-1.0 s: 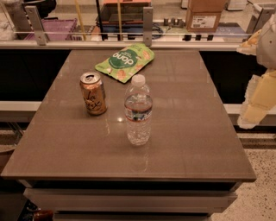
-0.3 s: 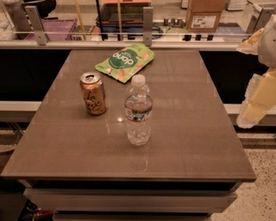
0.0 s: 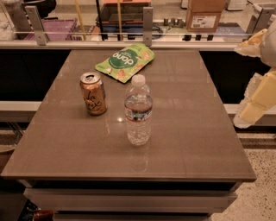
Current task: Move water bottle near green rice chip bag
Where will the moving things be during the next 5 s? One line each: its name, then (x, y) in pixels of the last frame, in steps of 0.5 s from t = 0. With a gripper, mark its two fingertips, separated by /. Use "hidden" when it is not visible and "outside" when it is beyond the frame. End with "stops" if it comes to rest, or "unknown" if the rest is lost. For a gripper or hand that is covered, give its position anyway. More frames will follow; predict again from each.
robot gripper with yellow padded fingers: (238, 123)/(235, 50) (217, 123)/(222, 55) (191, 125)/(204, 60) (167, 127)/(188, 63) (151, 127)/(175, 66) (143, 127)/(164, 69) (137, 126)/(157, 72) (132, 124)/(150, 76) (129, 110)/(141, 85) (128, 108)/(139, 86) (128, 106)/(138, 84)

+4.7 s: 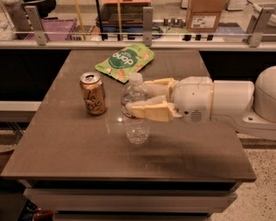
clear plastic water bottle: (136, 109) (136, 107) (135, 104) (143, 91) (151, 75) (153, 65) (155, 54) (154, 48) (150, 52) (148, 57) (149, 59)
robot gripper with yellow padded fingers: (128, 107)/(138, 86) (127, 105)/(138, 83) (127, 103)/(138, 80) (134, 88)/(144, 68) (143, 71)/(154, 54) (144, 60)/(155, 45) (146, 49)/(157, 37) (146, 43)/(157, 32) (142, 46)/(153, 37) (140, 51)/(151, 42) (141, 53)/(152, 44)

